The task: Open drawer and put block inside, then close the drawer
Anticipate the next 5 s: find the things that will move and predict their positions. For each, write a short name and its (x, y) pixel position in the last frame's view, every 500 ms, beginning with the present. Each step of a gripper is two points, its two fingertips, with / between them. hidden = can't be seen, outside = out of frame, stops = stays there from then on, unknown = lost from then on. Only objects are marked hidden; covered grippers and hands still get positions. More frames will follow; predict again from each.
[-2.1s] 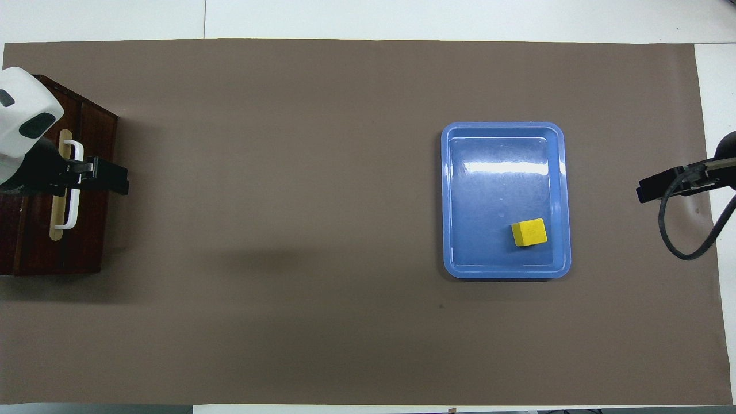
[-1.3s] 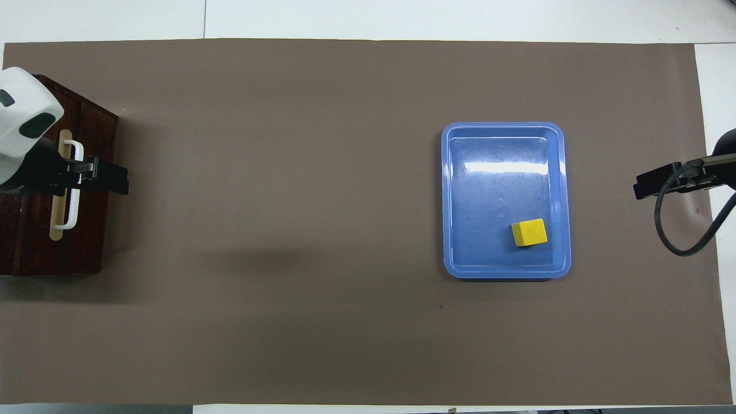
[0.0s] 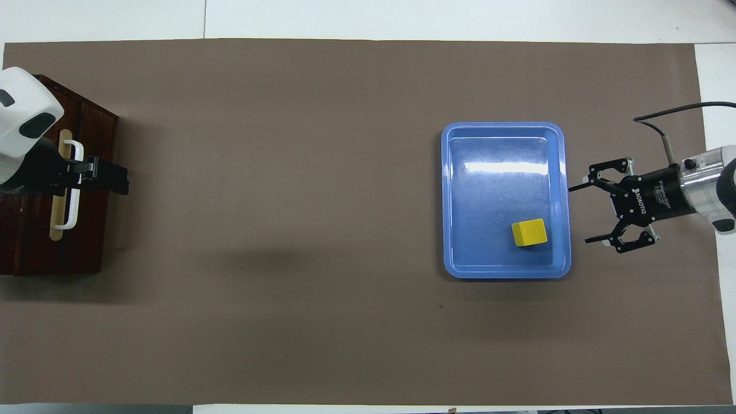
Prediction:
yellow block: (529, 232) (529, 232) (529, 232) (529, 232) (529, 232) (529, 232) (528, 230) (529, 218) (531, 198) (529, 183) (526, 181)
wooden drawer with white handle: (16, 179) (16, 179) (16, 179) (16, 179) (16, 179) (16, 179) (16, 179) (16, 179) (25, 179) (50, 179) (77, 179)
robot's left gripper: (119, 186)/(58, 188) (119, 186)/(58, 188) (119, 186)/(58, 188) (119, 186)/(58, 188) (127, 194)/(65, 195) (134, 192)/(71, 186) (122, 171)/(64, 160) (108, 169)/(52, 158) (122, 174)/(70, 163) (160, 173)/(111, 157) (183, 178)/(136, 160)
robot's right gripper: (586, 238)/(570, 191) (558, 243)/(545, 200) (546, 241)/(535, 200) (540, 242)/(528, 201) (538, 246)/(525, 206) (538, 247)/(525, 207) (538, 246)/(526, 207) (533, 236)/(526, 213) (541, 203)/(534, 177) (536, 197)/(527, 167) (533, 194)/(524, 163)

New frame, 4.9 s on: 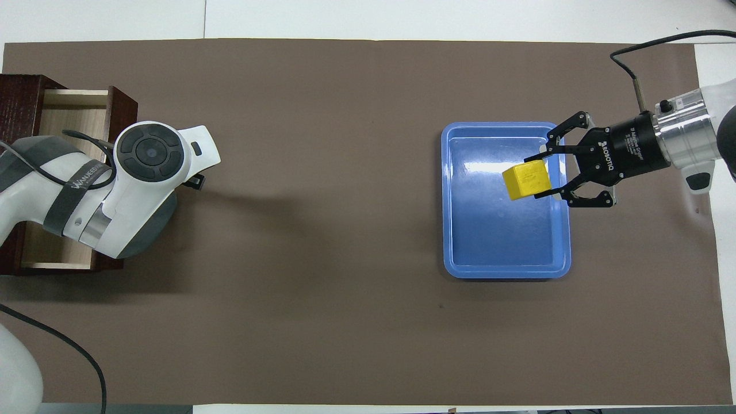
yellow block: (527, 181) (522, 182) (522, 182) (517, 182) (458, 179) (376, 178) (344, 174) (338, 174) (336, 174) (331, 178) (318, 188)
robot's left gripper: (180, 177)/(133, 159) (189, 179)/(144, 161) (190, 172)/(140, 156) (234, 155)/(176, 155) (305, 136)/(271, 181) (292, 136)/(290, 191) (288, 143)/(290, 197) stops
robot's right gripper: (534, 194)/(525, 163) (530, 195)/(520, 164) (530, 195)/(520, 164) (525, 196)/(515, 166) (457, 193)/(451, 162) (379, 193)/(376, 161) (346, 192)/(345, 158) (340, 191)/(340, 157) (340, 191)/(340, 158) (335, 196)/(335, 162) (325, 204)/(324, 171)

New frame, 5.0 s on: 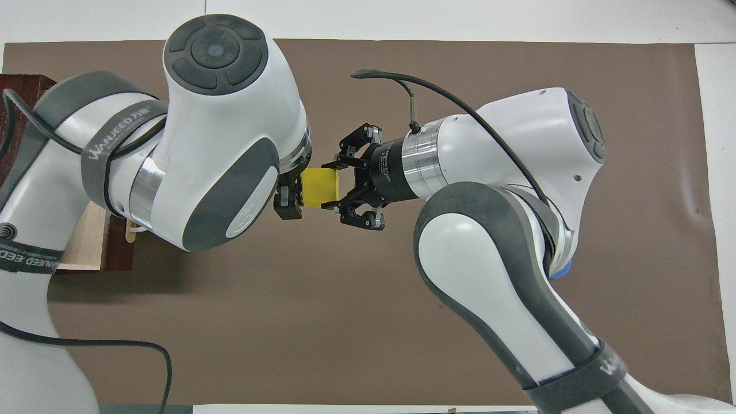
yellow block: (319, 187) (317, 189) (317, 189) (318, 188) (319, 187) (319, 185) (318, 183) (306, 173) (224, 143) (103, 135) (64, 159)
robot's left gripper: (293, 146)/(294, 200) (292, 145)/(293, 199) (292, 146)/(293, 200) (296, 151)/(297, 206) (305, 157)/(305, 212) (307, 170)/(307, 202) (306, 168)/(306, 201) (299, 160)/(299, 193) (215, 125)/(212, 157) (90, 119)/(80, 150) (59, 142)/(51, 171)
robot's right gripper: (325, 204)/(325, 171) (324, 205)/(324, 171) (324, 205)/(323, 171) (324, 204)/(324, 170) (324, 203)/(324, 170) (325, 201)/(325, 167) (324, 200)/(324, 166) (324, 210)/(326, 151) (347, 187)/(353, 129) (460, 154)/(454, 97) (528, 174)/(492, 133)

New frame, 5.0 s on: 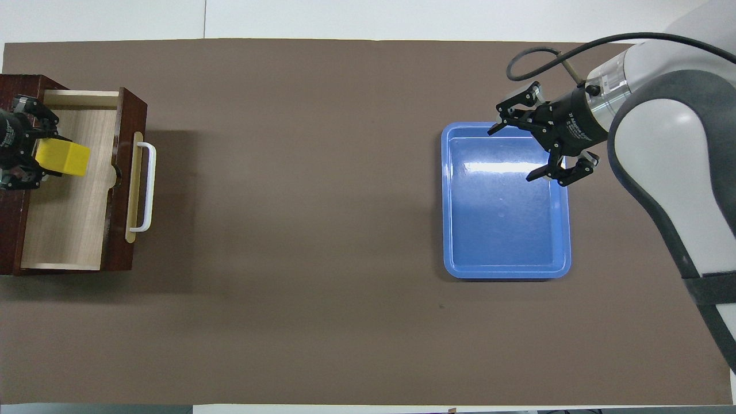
yellow block: (63, 158) (80, 174) (91, 184) (94, 184) (95, 184) hidden (95, 184) (95, 184) hidden hidden hidden
wooden drawer with white handle: (84, 179) (84, 179) (84, 179) (84, 179) (84, 179) (84, 179) (84, 179) (84, 179) (67, 179) (29, 179) (16, 179)
robot's left gripper: (58, 141)/(49, 169) (74, 161)/(66, 188) (86, 171)/(80, 197) (92, 172)/(88, 198) (88, 163)/(83, 198) (78, 139)/(68, 190) (154, 151)/(140, 200) (145, 156)/(134, 202) (117, 152)/(106, 198) (60, 150)/(48, 197) (45, 150)/(33, 198)
robot's right gripper: (526, 173)/(491, 131) (604, 170)/(551, 158) (680, 181)/(617, 187) (691, 222)/(628, 227) (681, 200)/(621, 203) (695, 195)/(631, 199) (695, 194)/(632, 198) (699, 189)/(635, 193) stops

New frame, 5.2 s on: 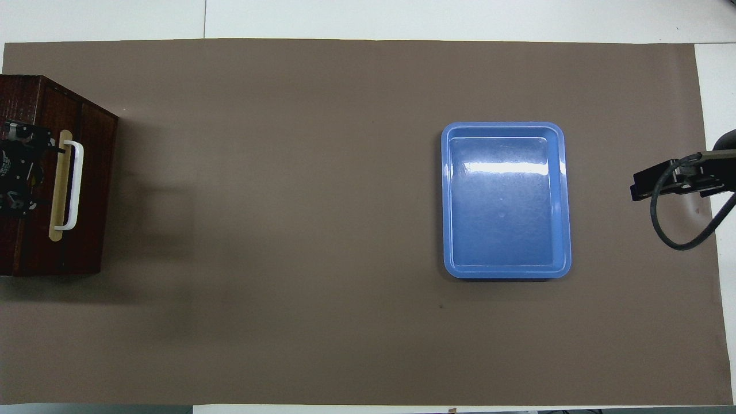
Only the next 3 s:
robot's left gripper: (51, 150)/(37, 198) (109, 123)/(85, 170) (156, 124)/(111, 155) (144, 175)/(84, 177) (108, 201)/(42, 205) (97, 188)/(33, 194) (109, 181)/(47, 186)

